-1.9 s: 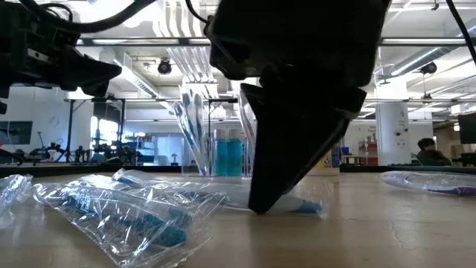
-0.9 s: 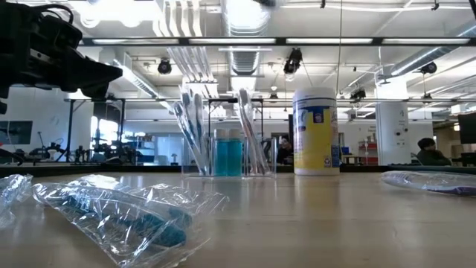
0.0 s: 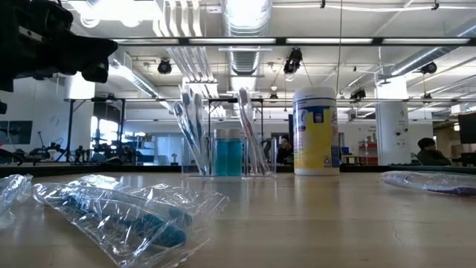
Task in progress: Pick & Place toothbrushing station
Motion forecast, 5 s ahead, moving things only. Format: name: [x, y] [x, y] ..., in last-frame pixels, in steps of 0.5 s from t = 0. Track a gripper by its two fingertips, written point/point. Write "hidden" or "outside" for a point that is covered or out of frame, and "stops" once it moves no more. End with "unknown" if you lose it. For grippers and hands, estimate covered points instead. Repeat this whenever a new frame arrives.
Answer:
wrapped blue toothbrush: hidden hidden [361, 9] [379, 15] [389, 19] [390, 15] [383, 9] [361, 5] [330, 4] [304, 3] [296, 4]
robot's left gripper: [116, 52]/[114, 51] [117, 46]/[115, 45] [118, 48]/[117, 46] [122, 49]/[120, 47] [122, 50]/[121, 49] [122, 46]/[121, 45] [130, 25]/[129, 23] [161, 6]/[160, 4] [210, 1]/outside outside outside
robot's right gripper: outside outside [364, 6]/[362, 7] [378, 20]/[377, 21] [390, 32]/[389, 33] [390, 24]/[388, 25] [383, 12]/[381, 13] outside outside outside outside/[291, 1]

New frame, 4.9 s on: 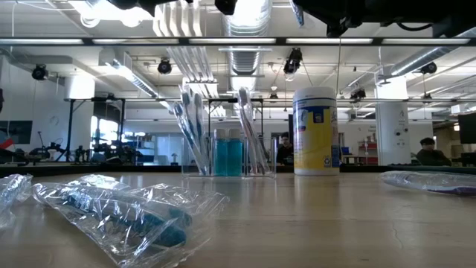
wrapped blue toothbrush: [296, 4] [295, 4] [292, 5] [290, 5] [289, 6] [278, 6] [223, 8] [147, 29] [112, 24] [103, 30] [106, 58]
robot's left gripper: outside outside outside outside outside outside outside [143, 7]/[141, 5] [117, 15]/[115, 13] [109, 28]/[108, 27] [110, 51]/[109, 49]
robot's right gripper: outside/[291, 0] [291, 1]/[291, 2] [290, 5]/[290, 6] [286, 3]/[286, 4] [286, 4]/[286, 5] [286, 6]/[286, 9] outside/[290, 8] outside/[301, 1] [336, 9]/[336, 9] [373, 1]/[373, 1] [367, 13]/[367, 13]

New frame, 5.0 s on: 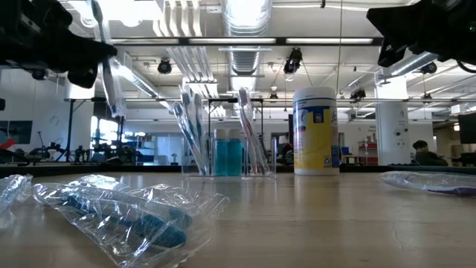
wrapped blue toothbrush: [106, 58] [111, 71] [110, 63] [140, 45] [170, 26] [190, 87] [198, 113] [202, 126] [203, 128] [204, 130] [206, 132]
robot's left gripper: [110, 51]/[109, 49] [113, 64]/[111, 63] [113, 56]/[112, 55] [122, 10]/[122, 8] [177, 24]/[177, 23] [196, 73]/[196, 72] [204, 104]/[204, 103] [207, 120]/[207, 120] [207, 126]/[208, 125] [207, 115]/[210, 109] [191, 86]/[192, 78]
robot's right gripper: [367, 13]/[367, 13] [364, 16]/[364, 16] [362, 20]/[362, 20] [359, 23]/[359, 23] [358, 25]/[358, 25] [358, 25]/[358, 25] [358, 25]/[358, 25] [358, 25]/[358, 25] [358, 25]/[358, 25] [358, 25]/[358, 25] [356, 31]/[356, 31]

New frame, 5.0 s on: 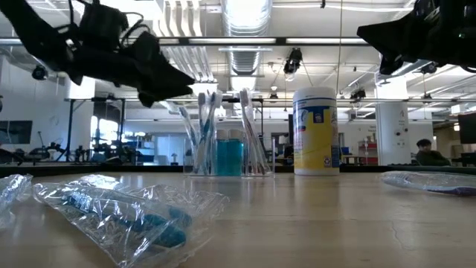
robot's left gripper: [191, 86]/[192, 78] [155, 119]/[155, 119] [154, 142]/[154, 142] [164, 146]/[164, 146] [176, 146]/[176, 146] [183, 156]/[184, 156] [187, 156]/[187, 156] [178, 129]/[179, 128] [141, 33]/[141, 33] [101, 7]/[100, 7] [93, 9]/[91, 8]
robot's right gripper: [356, 31]/[356, 31] [339, 51]/[339, 51] [282, 102]/[282, 102] [261, 136]/[261, 136] [268, 146]/[268, 146] [270, 148]/[271, 148] [272, 149]/[272, 149] [266, 112]/[266, 112] [297, 1]/[297, 1] outside [373, 72]/[372, 72]

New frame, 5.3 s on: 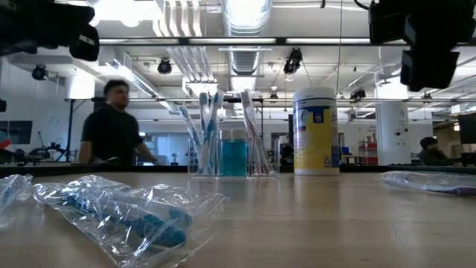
wrapped purple toothbrush: [436, 183] [436, 183] [436, 183] [436, 182] [414, 149] [365, 30] [360, 9] [367, 19] [367, 34] [367, 48] [358, 61]
robot's left gripper: [93, 19]/[92, 18] [94, 26]/[93, 25] [94, 26]/[92, 25] [93, 25]/[92, 24] [93, 25]/[92, 24] [95, 25]/[93, 24] [110, 32]/[110, 32] [114, 38]/[113, 37] [117, 42]/[116, 41] [117, 44]/[116, 43] [118, 47]/[117, 46]
robot's right gripper: [416, 80]/[415, 89] [475, 155]/[473, 167] [466, 196]/[463, 203] [465, 213]/[463, 213] [414, 151]/[414, 151] outside outside [361, 10]/[360, 11] [356, 36]/[355, 37] [362, 42]/[361, 43] [363, 40]/[362, 41]

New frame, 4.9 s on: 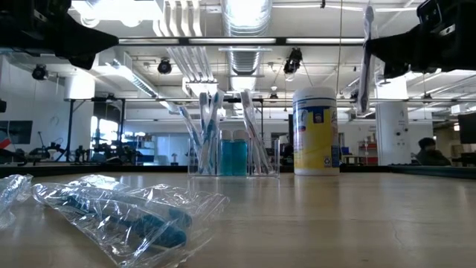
wrapped purple toothbrush: [367, 60] [321, 67] [275, 74] [266, 92] [266, 106] [264, 123] [263, 131] stops
robot's right gripper: [365, 45]/[364, 46] [322, 28]/[321, 29] [267, 55]/[267, 56] [262, 83]/[263, 83] [264, 95]/[264, 95] [259, 112]/[259, 112] [259, 123]/[259, 123] [256, 120]/[261, 121] [282, 56]/[284, 60] [331, 50]/[331, 50] [350, 41]/[350, 41]

